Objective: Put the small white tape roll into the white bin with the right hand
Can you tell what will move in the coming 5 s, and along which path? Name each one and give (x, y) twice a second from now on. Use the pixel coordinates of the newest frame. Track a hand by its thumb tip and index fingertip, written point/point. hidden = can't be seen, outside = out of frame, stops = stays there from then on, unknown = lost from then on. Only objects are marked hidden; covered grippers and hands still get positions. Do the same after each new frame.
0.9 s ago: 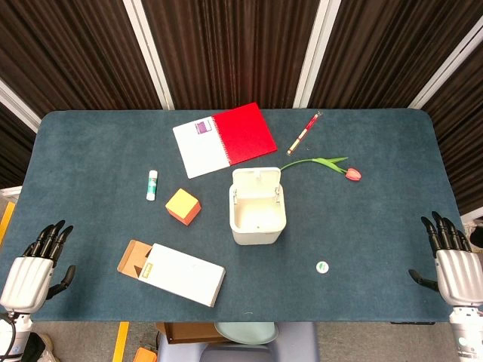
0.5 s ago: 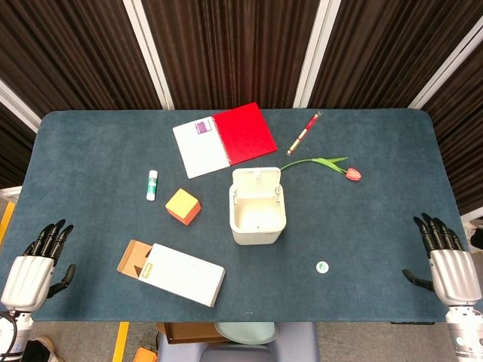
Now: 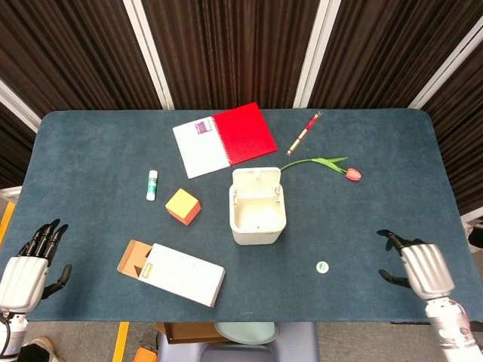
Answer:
small white tape roll: (322, 267) (322, 267) (322, 267) (322, 267) (322, 267) (324, 267) (329, 247) (309, 228) (289, 217) (278, 212) hidden
right robot hand: (380, 271)/(377, 232) (349, 275)/(342, 244) (329, 278)/(320, 254) (326, 277)/(318, 258) (324, 276)/(317, 259) (326, 275)/(320, 259) (328, 255)/(327, 239) (309, 237)/(307, 219) (290, 228)/(285, 208) (291, 224)/(285, 199) (339, 229)/(337, 199)

